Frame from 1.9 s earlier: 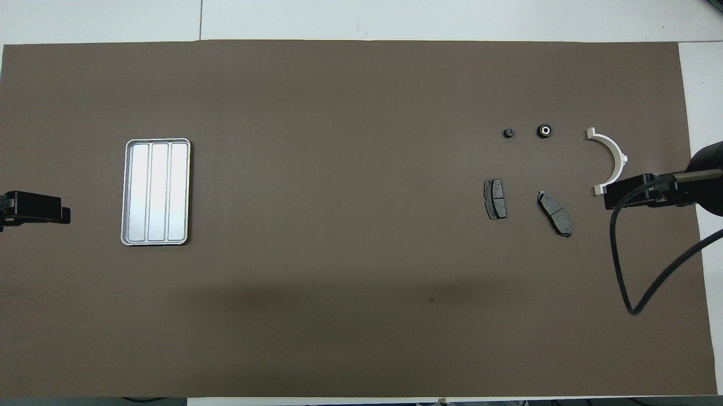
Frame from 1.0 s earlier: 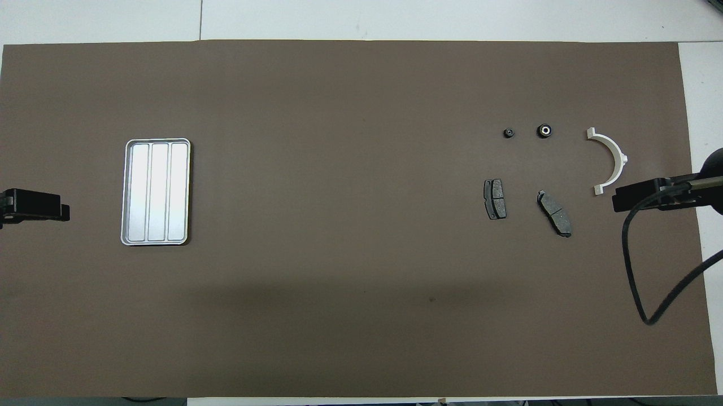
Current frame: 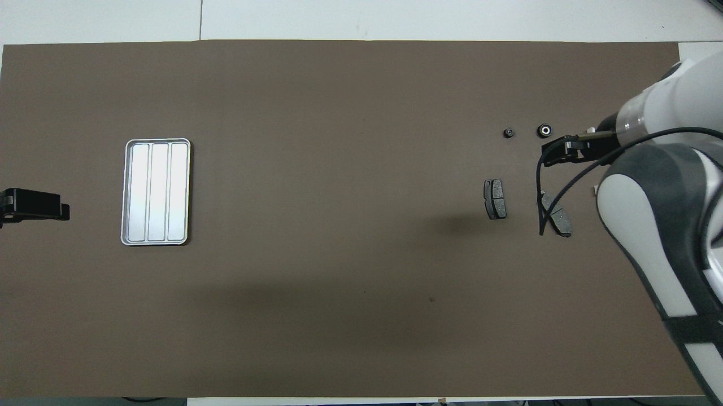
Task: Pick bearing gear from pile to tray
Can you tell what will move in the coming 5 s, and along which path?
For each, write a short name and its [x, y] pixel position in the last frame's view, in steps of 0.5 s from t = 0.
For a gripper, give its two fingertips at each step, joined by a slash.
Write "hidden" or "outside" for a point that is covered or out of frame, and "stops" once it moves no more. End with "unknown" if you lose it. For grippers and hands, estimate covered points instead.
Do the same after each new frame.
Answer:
robot's left gripper: [61, 211]/outside [63, 203]/[0, 212] [100, 193]/[44, 203] [147, 172]/[102, 185] [169, 160]/[130, 172] stops
robot's right gripper: [599, 159]/[547, 160] [553, 138]/[511, 138] [528, 137]/[490, 132] [525, 132]/[487, 125] [525, 133]/[497, 127] [517, 131]/[502, 128] [514, 131]/[505, 129] [509, 138]/[498, 136] [382, 174]/[372, 167] [329, 193]/[321, 186] [325, 191]/[318, 185]

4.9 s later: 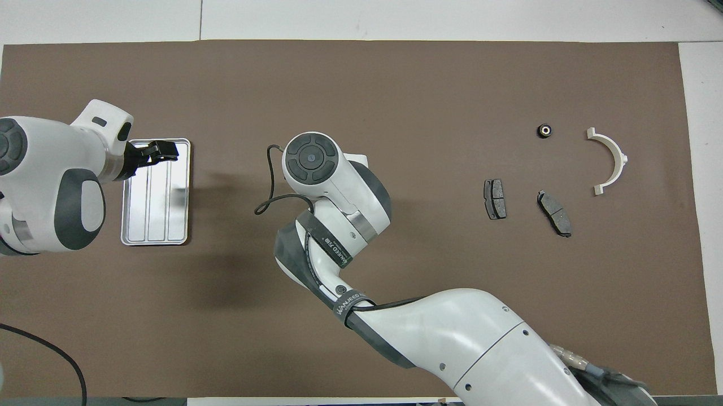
robot's left gripper: [170, 154]/[131, 168] [170, 154]/[131, 168] [169, 153]/[130, 167] [191, 140]/[149, 156] [282, 156]/[241, 172] [323, 168]/[287, 186] [335, 174]/[300, 193] [328, 187]/[293, 203] [330, 186]/[295, 202] [328, 188]/[298, 201] [317, 192]/[308, 195]
robot's right gripper: [325, 191]/[318, 184] [330, 195]/[319, 185] [382, 180]/[349, 155] [522, 117]/[475, 111] [566, 125]/[524, 120] [571, 133]/[531, 127] [568, 134]/[529, 129] [562, 135]/[529, 129] [553, 133]/[538, 130] [556, 136]/[541, 134] [568, 134]/[551, 132]

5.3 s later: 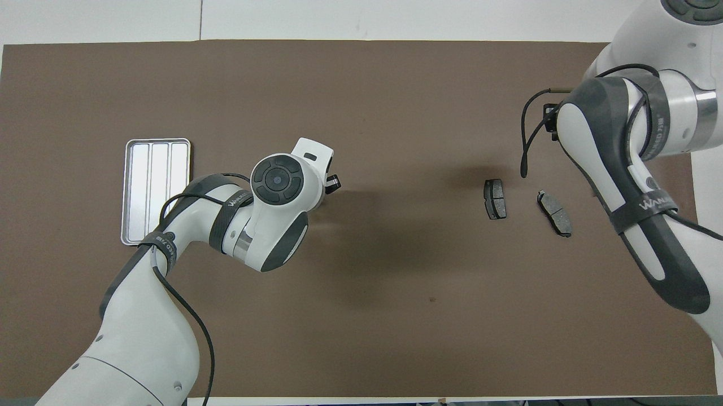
robot's left gripper: [314, 189]/[306, 193] [207, 130]/[196, 135] [83, 141]/[70, 144] [124, 175]/[113, 179] [155, 196]/[145, 200] [159, 211]/[150, 215] [162, 216]/[151, 220] [162, 192]/[123, 208] [232, 174]/[194, 193] [306, 183]/[269, 198] [323, 187]/[287, 203]
robot's right gripper: [574, 138]/[556, 137] [520, 161]/[501, 156] [376, 201]/[361, 190] [331, 220]/[320, 210] [332, 215]/[321, 206] [356, 201]/[330, 175] [410, 166]/[377, 142] [509, 135]/[464, 127] [630, 169]/[571, 170] [687, 219]/[617, 220] [686, 215]/[618, 213]

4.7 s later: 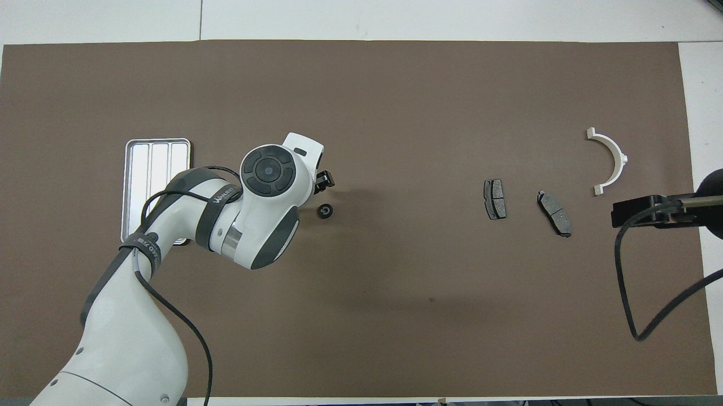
larger black bearing gear with silver centre: [325, 211] [325, 211] hidden hidden hidden hidden hidden [126, 158] [144, 176] [155, 183] [159, 185]
robot's left gripper: [317, 185]/[280, 200] [326, 189]/[290, 205] [342, 198]/[309, 213] [340, 202]/[308, 216] [330, 204]/[313, 212] [313, 197]/[300, 204] [197, 147]/[182, 154] [114, 150]/[97, 156] [151, 174]/[136, 179] [160, 180]/[146, 185] [163, 179]/[149, 185]

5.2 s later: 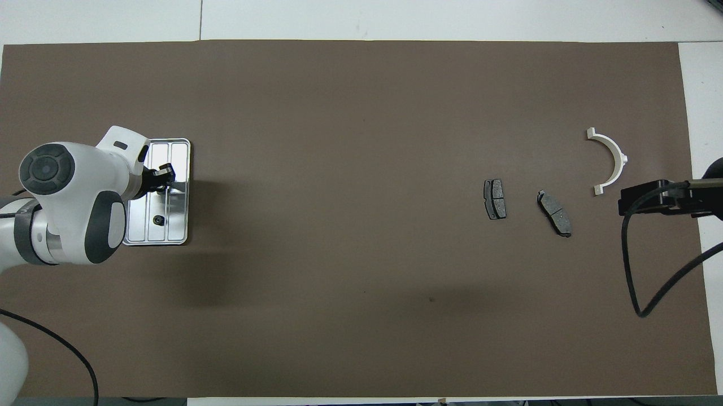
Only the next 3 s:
robot's left gripper: [165, 179]/[152, 185] [172, 175]/[145, 185] [137, 151]/[94, 167] outside [34, 187]/outside [43, 187]/outside [47, 192]/outside

